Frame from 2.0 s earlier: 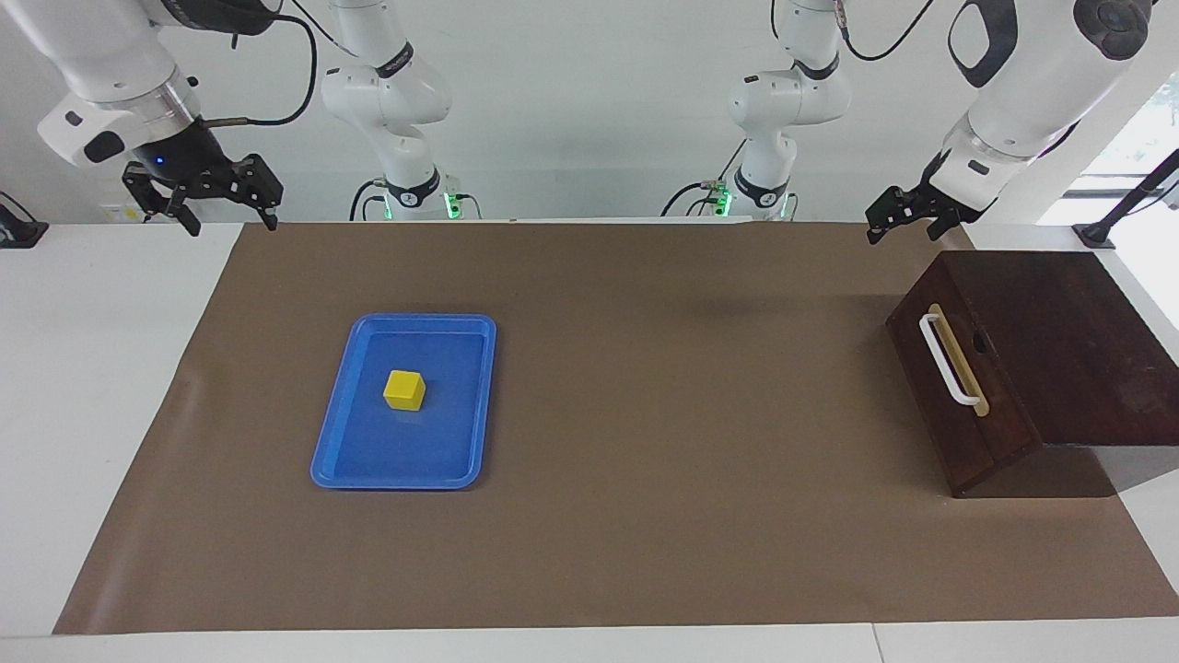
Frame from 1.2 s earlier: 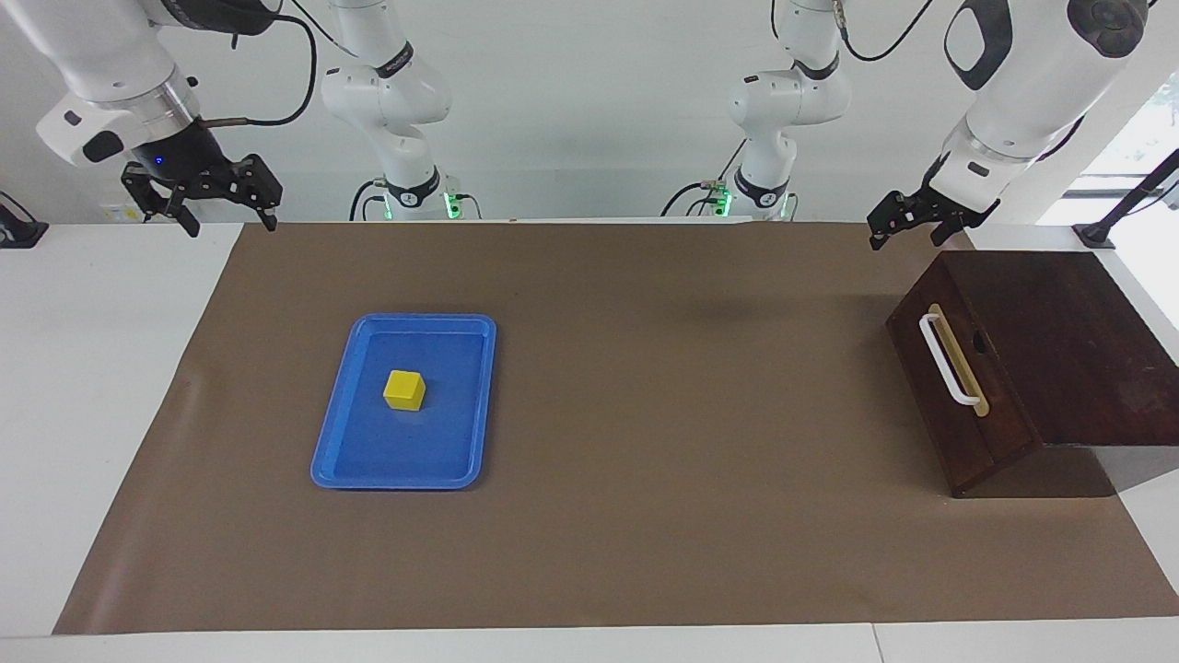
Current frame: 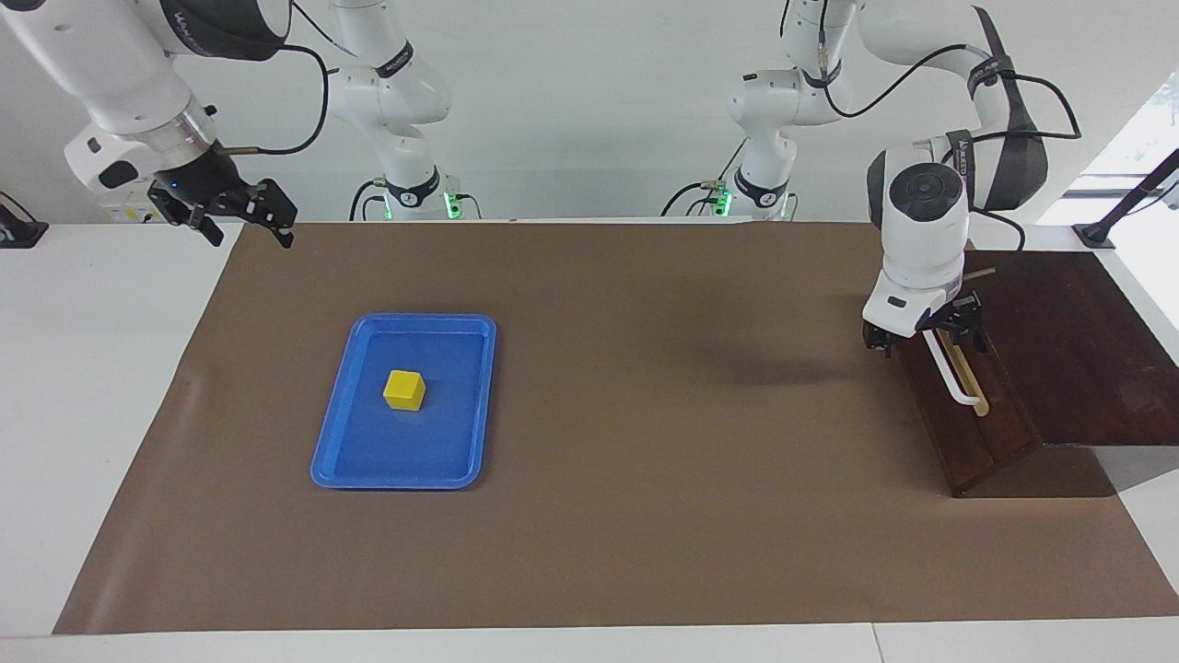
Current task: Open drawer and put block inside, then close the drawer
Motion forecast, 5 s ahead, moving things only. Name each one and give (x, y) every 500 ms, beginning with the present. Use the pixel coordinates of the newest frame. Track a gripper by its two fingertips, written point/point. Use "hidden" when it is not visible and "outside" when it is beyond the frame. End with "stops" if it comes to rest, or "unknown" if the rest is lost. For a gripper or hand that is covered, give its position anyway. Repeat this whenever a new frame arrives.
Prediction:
yellow block: (403, 389) (403, 389) (403, 389) (403, 389) (403, 389) (403, 389) (403, 389) (404, 388) (407, 384) (438, 367) (505, 331)
wooden drawer with white handle: (1024, 367) (1024, 367) (1024, 367) (1024, 367) (1024, 367) (980, 367) (943, 367) stops
robot's left gripper: (894, 354)/(955, 341) (893, 380)/(954, 371) (898, 384)/(959, 375) (905, 385)/(967, 377) (898, 390)/(958, 378) (840, 394)/(897, 379) (789, 385)/(843, 368) (787, 369)/(839, 348) (827, 357)/(863, 324) (794, 354)/(810, 309) (788, 355)/(779, 305)
robot's right gripper: (225, 243)/(289, 245) (326, 295)/(353, 323) (371, 335)/(375, 376) (383, 356)/(382, 400) (387, 363)/(385, 408) (394, 362)/(393, 406) (396, 364)/(396, 407) (399, 370)/(399, 404) (400, 377)/(400, 403) (422, 347)/(424, 376) (542, 313)/(549, 343)

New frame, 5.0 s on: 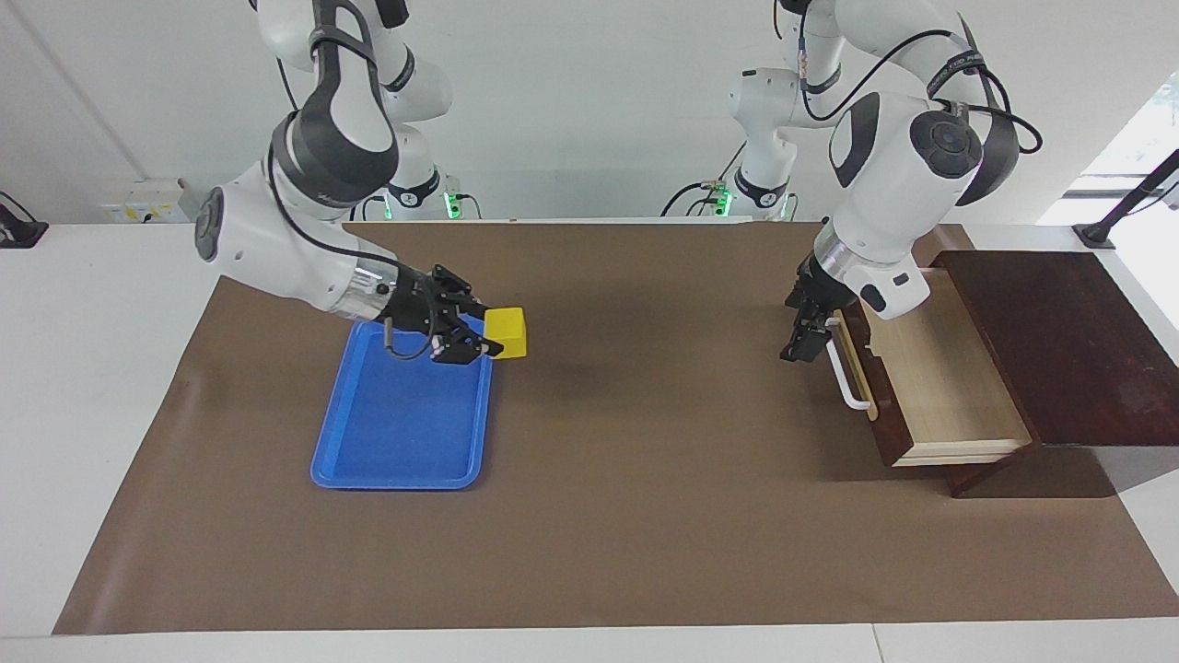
yellow block: (505, 331) (632, 310) (639, 313) (639, 313) (639, 311) (641, 309) (654, 308) (745, 308) (953, 311) (933, 330) (917, 335)
robot's left gripper: (788, 355)/(779, 305) (735, 349)/(718, 299) (678, 339)/(660, 292) (654, 336)/(638, 290) (647, 332)/(638, 305) (648, 331)/(639, 304) (670, 327)/(660, 299) (829, 329)/(816, 300) (980, 324)/(959, 296) (937, 350)/(920, 323) (920, 352)/(898, 314)
robot's right gripper: (542, 313)/(549, 343) (619, 297)/(625, 326) (629, 299)/(634, 328) (628, 299)/(633, 329) (627, 297)/(632, 327) (628, 296)/(633, 326) (606, 288)/(609, 336) (478, 287)/(473, 345) (336, 263)/(361, 296) (230, 238)/(293, 243) (194, 208)/(266, 203)

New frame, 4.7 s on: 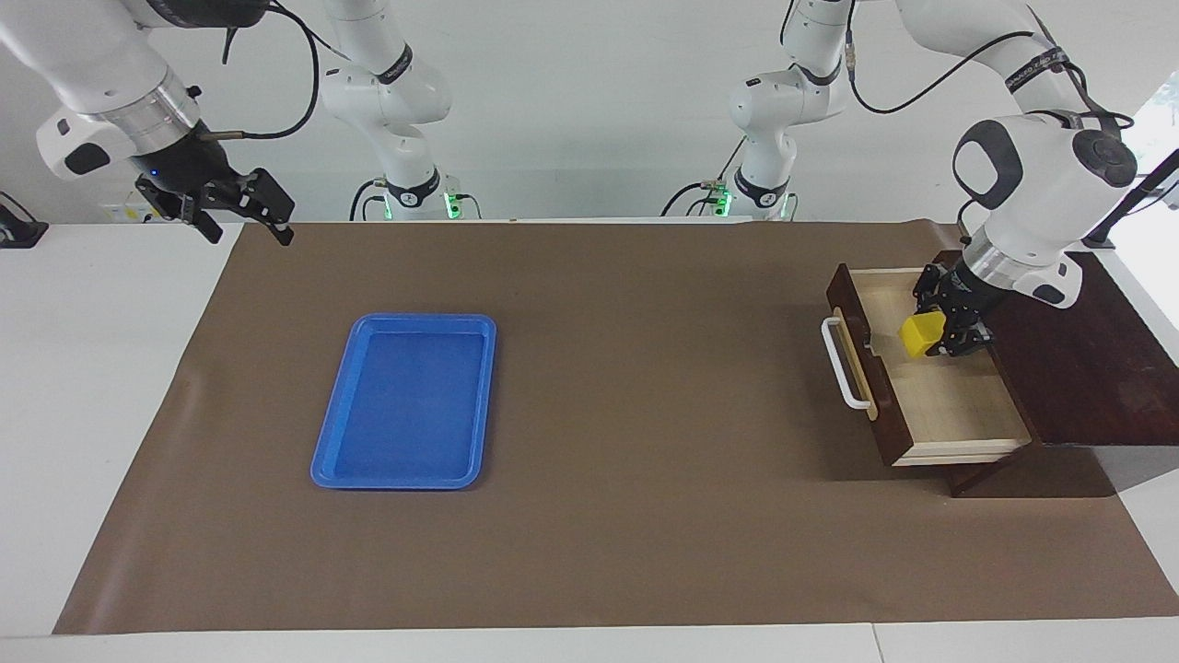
yellow block: (925, 333) (911, 336) (900, 339) (908, 336) (940, 333) hidden hidden hidden hidden hidden hidden
wooden drawer with white handle: (936, 367) (936, 367) (936, 367) (940, 367) (971, 367) (998, 367) (1024, 367) stops
robot's left gripper: (924, 351)/(907, 324) (932, 345)/(905, 300) (876, 340)/(853, 294) (868, 357)/(848, 312) (909, 355)/(888, 309) (968, 346)/(942, 302) (973, 342)/(951, 297) (931, 294)/(950, 254) (893, 258)/(942, 241) (876, 251)/(930, 240) (863, 256)/(918, 248)
robot's right gripper: (197, 231)/(268, 229) (204, 207)/(273, 202) (207, 240)/(276, 236) (210, 247)/(278, 244) stops

